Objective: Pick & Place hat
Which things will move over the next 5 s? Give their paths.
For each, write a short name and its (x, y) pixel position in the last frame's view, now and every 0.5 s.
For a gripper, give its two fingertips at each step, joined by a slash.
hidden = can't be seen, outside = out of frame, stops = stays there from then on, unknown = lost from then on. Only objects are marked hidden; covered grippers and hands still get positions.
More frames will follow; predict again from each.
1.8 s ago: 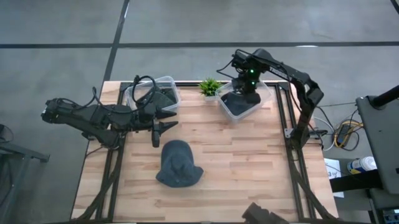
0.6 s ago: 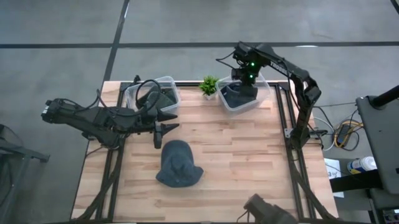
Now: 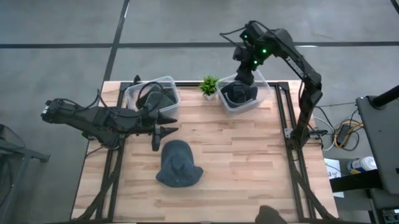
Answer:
blue bucket hat: (179, 165) (179, 165) (179, 165) (179, 165) (179, 165) (179, 166) (179, 164) (178, 158) (177, 152) (177, 148) (178, 145)
robot's left gripper: (176, 120)/(178, 127) (168, 132)/(170, 137) (160, 148)/(164, 151) (162, 160)/(167, 163) (162, 164)/(167, 168) (166, 169)/(169, 173) (166, 165)/(166, 165) (167, 145)/(167, 145) (171, 140)/(171, 140) (172, 136)/(172, 136) (172, 132)/(172, 132)
robot's right gripper: (235, 80)/(237, 73) (237, 98)/(238, 90) (239, 121)/(240, 113) (226, 145)/(227, 137) (220, 153)/(220, 145) (218, 151)/(219, 143) (218, 148)/(219, 141) (214, 127)/(215, 119) (214, 111)/(215, 103) (209, 127)/(211, 123) (203, 133)/(207, 130)

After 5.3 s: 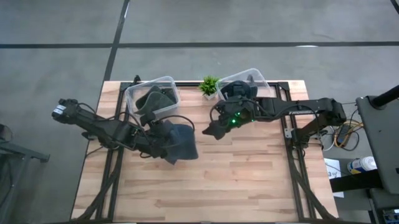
blue bucket hat: (178, 142) (180, 140) (182, 137) (192, 125) (213, 102) (234, 80) (242, 77) (237, 83) (239, 90) (241, 92) (242, 93)
robot's left gripper: (172, 131)/(172, 131) (175, 127)/(175, 127) (176, 125)/(176, 125) (177, 121)/(177, 122) (174, 113)/(177, 117) (173, 111)/(177, 116) (173, 111)/(177, 116) (172, 111)/(176, 116) (172, 113)/(176, 117) (174, 118)/(177, 123) (174, 118)/(178, 123)
robot's right gripper: (203, 133)/(207, 130) (191, 141)/(197, 136) (191, 137)/(195, 134) (196, 133)/(196, 133) (217, 115)/(217, 115) (251, 87)/(251, 87) (258, 78)/(258, 78) (247, 85)/(247, 85) (249, 92)/(249, 92) (251, 96)/(251, 96) (246, 100)/(246, 100)

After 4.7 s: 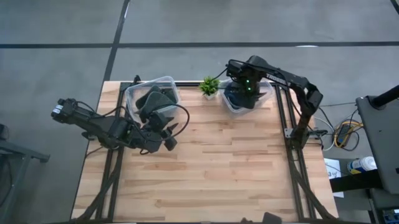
robot's left gripper: (174, 118)/(178, 123) (174, 118)/(178, 123) (174, 118)/(178, 123) (174, 118)/(178, 123) (174, 117)/(178, 122) (183, 118)/(185, 121) (198, 129)/(198, 129) (169, 103)/(169, 103) (147, 107)/(147, 107) (131, 110)/(131, 110) (137, 120)/(137, 120)
robot's right gripper: (250, 98)/(250, 98) (245, 100)/(245, 100) (243, 101)/(244, 97) (244, 95)/(247, 88) (237, 91)/(240, 85) (240, 113)/(240, 113) (235, 130)/(235, 130) stops

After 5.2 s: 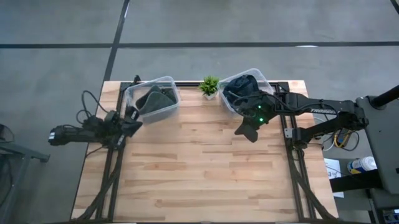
robot's left gripper: (142, 124)/(142, 124) (144, 131)/(144, 131) (152, 136)/(152, 136) (155, 140)/(155, 140) (157, 136)/(157, 136) stops
robot's right gripper: (234, 134)/(234, 134) (233, 133)/(233, 133) (232, 132)/(232, 132) (236, 130)/(236, 130) (243, 124)/(243, 124) (242, 128)/(242, 128) (252, 123)/(252, 123) (268, 118)/(268, 118) (269, 123)/(269, 123) (255, 131)/(255, 131) (252, 135)/(252, 135)

